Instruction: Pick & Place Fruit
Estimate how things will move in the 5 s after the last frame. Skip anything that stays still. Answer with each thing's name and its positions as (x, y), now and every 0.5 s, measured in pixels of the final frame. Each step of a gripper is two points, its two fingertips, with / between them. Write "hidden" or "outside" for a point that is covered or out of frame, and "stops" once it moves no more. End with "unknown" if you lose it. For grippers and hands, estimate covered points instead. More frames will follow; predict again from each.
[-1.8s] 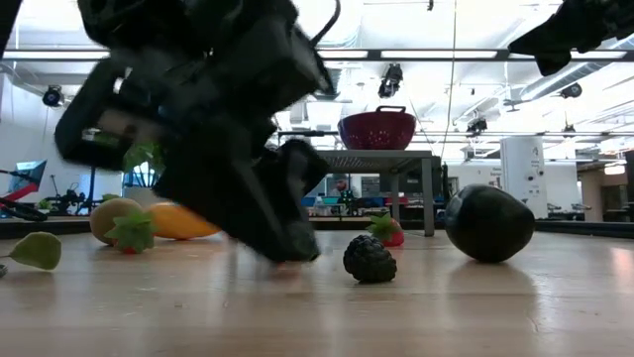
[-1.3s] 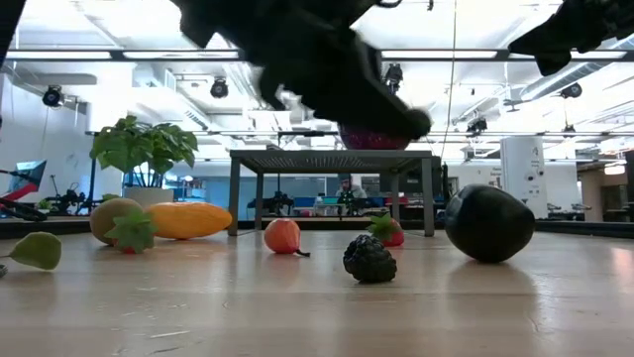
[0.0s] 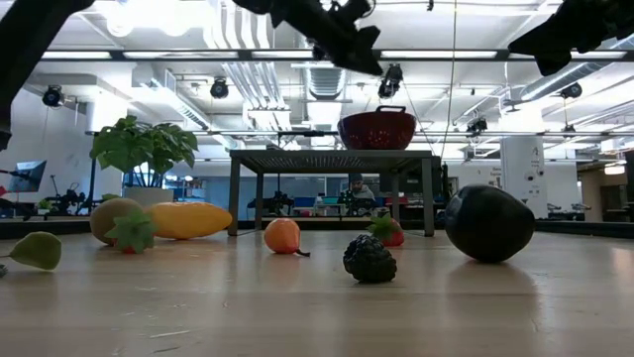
dark berry: (373, 67) (369, 109) hidden hidden hidden hidden hidden hidden hidden hidden hidden
robot's left gripper: (367, 73)/(374, 74) (364, 112)/(369, 112) (359, 118)/(365, 119) (359, 119)/(365, 120) (353, 99)/(360, 100) (309, 77)/(310, 73) (251, 79)/(243, 72) (181, 115)/(164, 110) (149, 175)/(130, 175) (156, 184)/(120, 179) (148, 212)/(106, 211)

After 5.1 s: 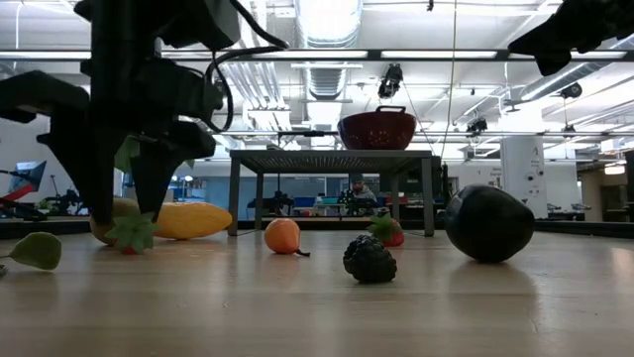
red strawberry with green leaves: (131, 233) (133, 232) (161, 210) (190, 188) (219, 166) (266, 137) (313, 109) (334, 86) (355, 64) (371, 45) (377, 34)
robot's left gripper: (146, 218)/(103, 217) (143, 240)/(102, 243) (142, 241)/(112, 244) (166, 226)/(140, 227) (229, 173)/(208, 172) (260, 149)/(244, 146) (322, 111)/(317, 107) (368, 64)/(374, 52) (372, 54)/(380, 40) (372, 51)/(380, 37) (377, 34)/(384, 23)
robot's right gripper: (509, 50)/(509, 50) (509, 50)/(509, 50) (509, 50)/(509, 50) (509, 50)/(509, 50) (509, 50)/(509, 50) (509, 50)/(509, 50) (509, 50)/(509, 50) (509, 50)/(509, 50) (475, 9)/(475, 9) outside outside/(403, 10)

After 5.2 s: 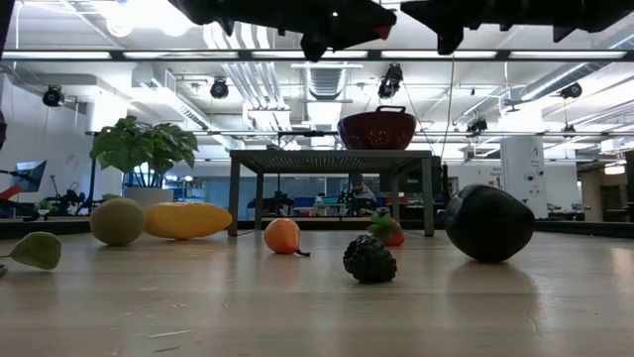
red strawberry with green leaves: (380, 27) (399, 28) (400, 20) (399, 19) (398, 21) (401, 24) (407, 38) (403, 63) (393, 82) hidden hidden
robot's left gripper: (384, 32)/(391, 22) (400, 30)/(407, 22) (400, 17)/(407, 12) (398, 20)/(406, 15) (398, 21)/(405, 16) (394, 22)/(406, 13) (351, 34)/(365, 33) (325, 30)/(337, 29) (316, 28)/(328, 26) stops
robot's right gripper: outside/(401, 6) outside outside outside outside outside (398, 18)/(398, 18) (394, 49)/(394, 49) (374, 82)/(374, 82) (370, 109)/(370, 109) (372, 116)/(372, 116)

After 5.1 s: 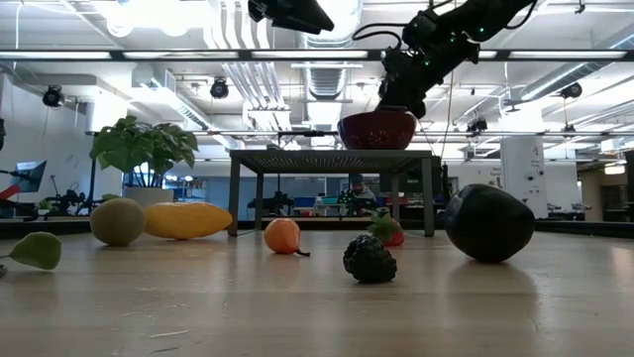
robot's left gripper: (316, 28)/(328, 26) (316, 28)/(328, 26) (315, 32)/(327, 29) (306, 50)/(316, 48) (294, 70)/(298, 68) (286, 79)/(286, 72) (286, 79)/(286, 73) (262, 72)/(261, 63) (245, 39)/(244, 26) (232, 23)/(230, 10) (232, 24)/(230, 10)
robot's right gripper: (372, 117)/(372, 117) (373, 118)/(373, 118) (372, 96)/(375, 100) (402, 48)/(404, 54) (441, 22)/(441, 31) (443, 14)/(438, 25) (439, 14)/(429, 28) (403, 31)/(386, 56) (355, 50)/(340, 76) (343, 84)/(328, 108) (379, 162)/(354, 175)

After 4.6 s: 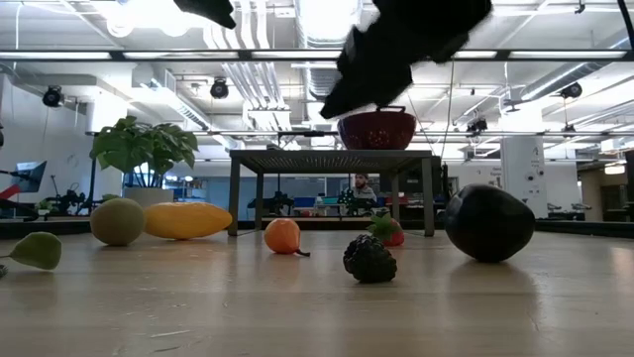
bumpy blackberry: (369, 259) (369, 259) (369, 259) (367, 259) (374, 191) (371, 58) (382, 49) (387, 74) (387, 93) hidden hidden
robot's left gripper: (232, 24)/(229, 10) (232, 24)/(230, 10) (232, 24)/(230, 10) (232, 24)/(230, 10) (232, 24)/(230, 10) (234, 43)/(233, 30) (251, 56)/(253, 43) (271, 38)/(275, 25) stops
robot's right gripper: (345, 92)/(329, 116) (386, 191)/(361, 198) (384, 282)/(358, 274) (375, 278)/(363, 275) (375, 206)/(362, 209) (374, 58)/(366, 67) (381, 49)/(378, 55) (379, 73)/(379, 77) (383, 112)/(384, 114) (386, 124)/(387, 126) (390, 127)/(391, 129)

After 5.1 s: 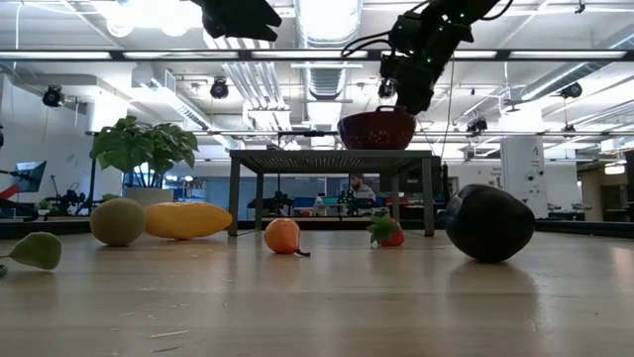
robot's left gripper: (274, 35)/(278, 21) (273, 37)/(276, 25) (271, 39)/(274, 28) (270, 41)/(273, 30) (285, 77)/(281, 67) (293, 116)/(285, 101) (296, 155)/(279, 141) (297, 174)/(272, 165) (296, 205)/(264, 201) (294, 237)/(261, 237) (293, 242)/(266, 244)
robot's right gripper: (390, 126)/(392, 129) (390, 104)/(392, 109) (410, 68)/(410, 74) (416, 38)/(412, 46) (448, 78)/(444, 83) (462, 75)/(461, 79) (464, 65)/(464, 70) stops

